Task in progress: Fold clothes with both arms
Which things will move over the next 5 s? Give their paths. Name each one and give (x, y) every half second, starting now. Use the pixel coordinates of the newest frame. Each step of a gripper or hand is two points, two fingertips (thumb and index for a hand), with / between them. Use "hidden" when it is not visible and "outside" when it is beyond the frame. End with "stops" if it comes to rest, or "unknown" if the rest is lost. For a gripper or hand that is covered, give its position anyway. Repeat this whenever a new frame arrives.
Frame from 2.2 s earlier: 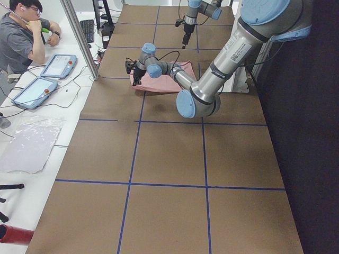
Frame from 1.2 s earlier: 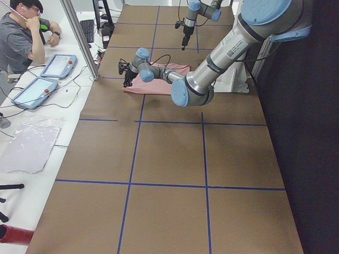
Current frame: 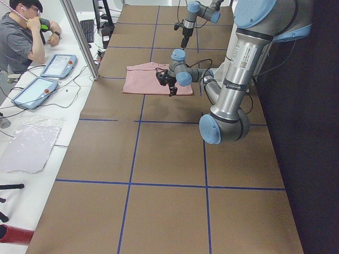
robot's left gripper: (170, 96)/(165, 87) (190, 96)/(183, 88) (193, 96)/(186, 89) (193, 96)/(187, 90) (191, 95)/(190, 93) (191, 92)/(191, 92) (191, 88)/(191, 88) stops
robot's right gripper: (182, 52)/(185, 48) (182, 52)/(185, 48) (182, 52)/(185, 48) (182, 52)/(184, 47) (181, 52)/(184, 47) (181, 52)/(184, 47) (180, 56)/(184, 52) (181, 66)/(186, 61) (182, 71)/(187, 65) (182, 72)/(187, 66) (184, 71)/(187, 68)

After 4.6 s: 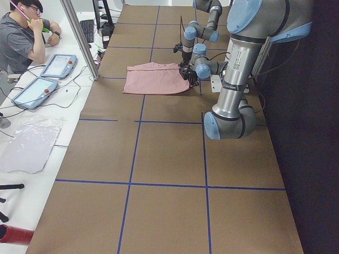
pink shirt: (157, 79) (158, 79) (158, 79) (160, 78) (167, 78) (170, 78) (167, 79) (163, 79) (156, 79) (153, 78) (153, 77)
robot's left gripper: (190, 88)/(190, 88) (190, 88)/(190, 88) (190, 88)/(189, 87) (190, 85)/(190, 85) (199, 84)/(199, 84) (205, 80)/(205, 80) (191, 78)/(191, 78) (176, 75)/(176, 75) (151, 77)/(151, 77) (136, 82)/(133, 75) (133, 87)/(130, 76)
robot's right gripper: (183, 72)/(187, 66) (184, 71)/(187, 68) (185, 70)/(185, 69) (185, 68)/(185, 67) (192, 66)/(192, 66) (197, 65)/(197, 64) (187, 63)/(187, 63) (171, 61)/(171, 61) (147, 63)/(147, 63) (133, 64)/(137, 61) (128, 58)/(134, 54)

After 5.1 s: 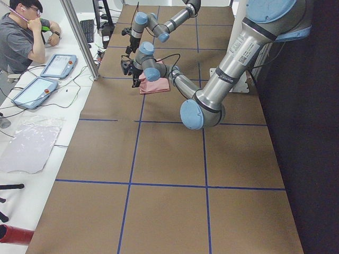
green-handled stick: (24, 19) (24, 19) (24, 19) (22, 20) (18, 20) (16, 20) (27, 19) (35, 17) (31, 15) (38, 20) (42, 24)
hand on the left: (29, 21)/(28, 24) (29, 20)/(27, 24) (28, 20)/(26, 23) (26, 20)/(24, 23) (20, 19)/(17, 22) (16, 18)/(14, 22) (27, 18)/(29, 21) (35, 17)/(39, 20) (30, 14)/(27, 15) (39, 18)/(40, 20) (45, 21)/(49, 23)
hand on the right: (48, 40)/(50, 44) (48, 40)/(50, 44) (48, 40)/(49, 44) (49, 40)/(51, 44) (53, 41)/(56, 44) (57, 39)/(60, 42) (55, 29)/(59, 32) (54, 23)/(58, 26) (52, 33)/(54, 35) (41, 26)/(40, 26) (36, 22)/(34, 21)
robot's left gripper: (133, 89)/(130, 77) (126, 100)/(128, 88) (116, 126)/(124, 114) (120, 157)/(133, 144) (131, 179)/(142, 164) (141, 185)/(149, 168) (144, 180)/(151, 162) (144, 181)/(152, 163) (145, 182)/(153, 164) (146, 182)/(153, 164) (146, 181)/(150, 163)
robot's right gripper: (128, 54)/(133, 50) (135, 31)/(137, 25) (150, 10)/(149, 5) (161, 0)/outside outside (163, 1)/outside (164, 1)/outside (165, 1)/outside (166, 3)/outside stops

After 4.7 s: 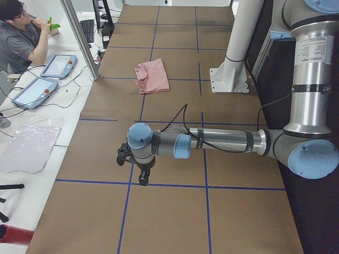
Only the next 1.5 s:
hand on the right: (35, 22)/(33, 20) (36, 22)/(34, 22) (38, 23)/(36, 24) (39, 23)/(37, 26)

